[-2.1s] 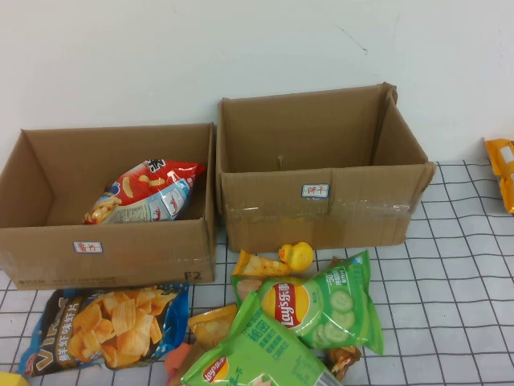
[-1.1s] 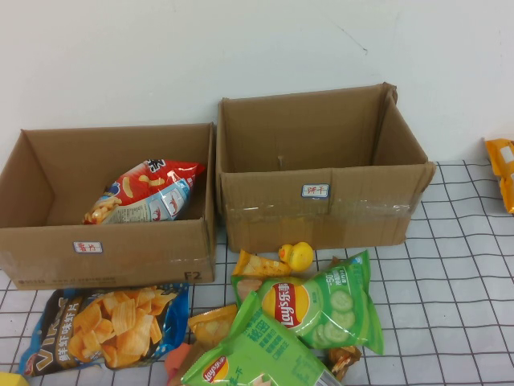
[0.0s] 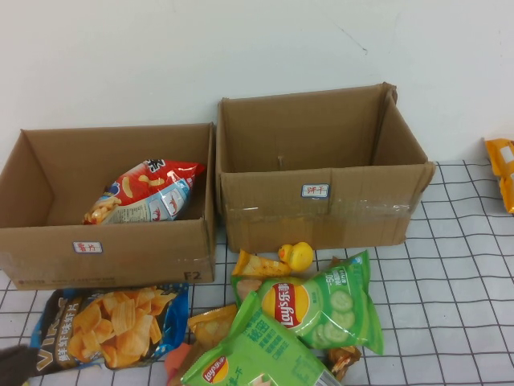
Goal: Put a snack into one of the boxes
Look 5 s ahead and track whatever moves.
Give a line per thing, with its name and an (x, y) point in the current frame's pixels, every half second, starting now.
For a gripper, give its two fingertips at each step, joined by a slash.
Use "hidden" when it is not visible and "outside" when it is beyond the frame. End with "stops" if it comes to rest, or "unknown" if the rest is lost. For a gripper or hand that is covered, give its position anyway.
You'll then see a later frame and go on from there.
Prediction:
blue shrimp chip bag: (108, 328) (108, 328) (108, 328) (108, 328) (107, 328) (106, 325) (110, 323) (114, 321) (119, 320) (71, 202) (38, 120)
robot's left gripper: (48, 344)/(48, 344) (100, 343)/(111, 384) (133, 313)/(151, 376) (153, 314)/(167, 372) (172, 300)/(184, 354) (149, 291)/(166, 342) (143, 295)/(161, 345) (148, 305)/(155, 320) (160, 303)/(164, 316) (93, 162)/(108, 173) (47, 75)/(62, 80)

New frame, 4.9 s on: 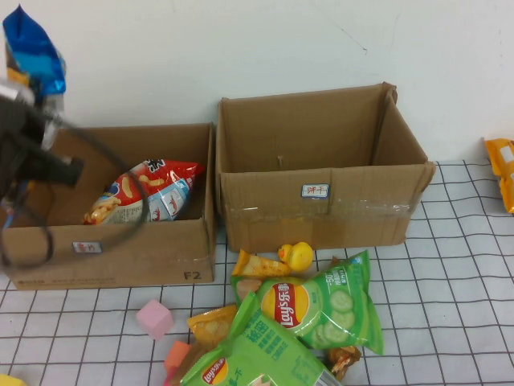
blue shrimp chip bag: (26, 113) (88, 147) (108, 158) stops
green Lay's bag with barcode: (263, 360) (263, 360) (263, 360) (263, 360) (263, 360) (263, 360) (263, 360) (263, 360) (263, 359) (262, 359) (307, 298)
green Lay's cucumber chip bag: (309, 304) (309, 304) (309, 304) (309, 304) (309, 304) (309, 304) (309, 304) (309, 304) (309, 304) (309, 304) (312, 269)
robot's left gripper: (38, 77)/(55, 82) (66, 96)/(103, 103) (54, 86)/(60, 88) (22, 193)/(22, 193) (25, 366)/(25, 366) (31, 380)/(31, 380) (33, 382)/(33, 382) (30, 382)/(30, 382) (23, 382)/(23, 382) stops
robot's right gripper: outside outside outside outside outside outside outside outside outside outside (273, 313)/(287, 290)

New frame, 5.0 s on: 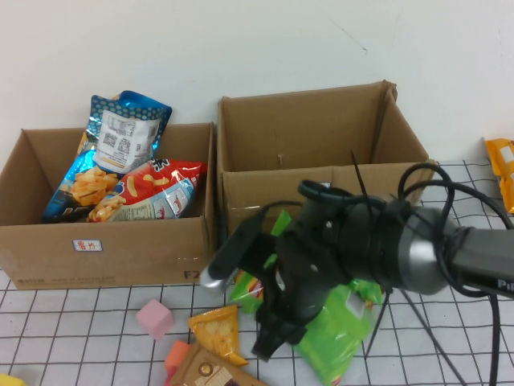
brown biscuit packet: (217, 378) (217, 378) (217, 378) (219, 367) (222, 355) (260, 284) (308, 198) hidden hidden hidden hidden
green Lay's bag with barcode: (307, 298) (302, 348) (307, 347) stops
robot's right gripper: (273, 313)/(287, 290) outside/(248, 346) outside/(239, 351) outside/(230, 350) (218, 383)/(231, 346) (234, 168)/(260, 131) (293, 75)/(324, 58) (351, 61)/(367, 58) (452, 48)/(452, 48) outside outside

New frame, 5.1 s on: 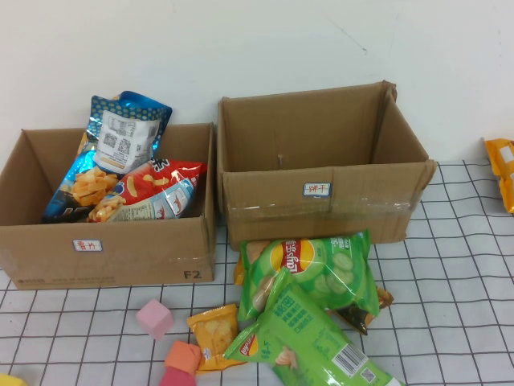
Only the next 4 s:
robot's left gripper: (17, 384)/(17, 384) (17, 384)/(17, 384) (17, 384)/(17, 384) (17, 384)/(17, 384) (17, 384)/(17, 384) (10, 384)/(11, 384) outside outside outside

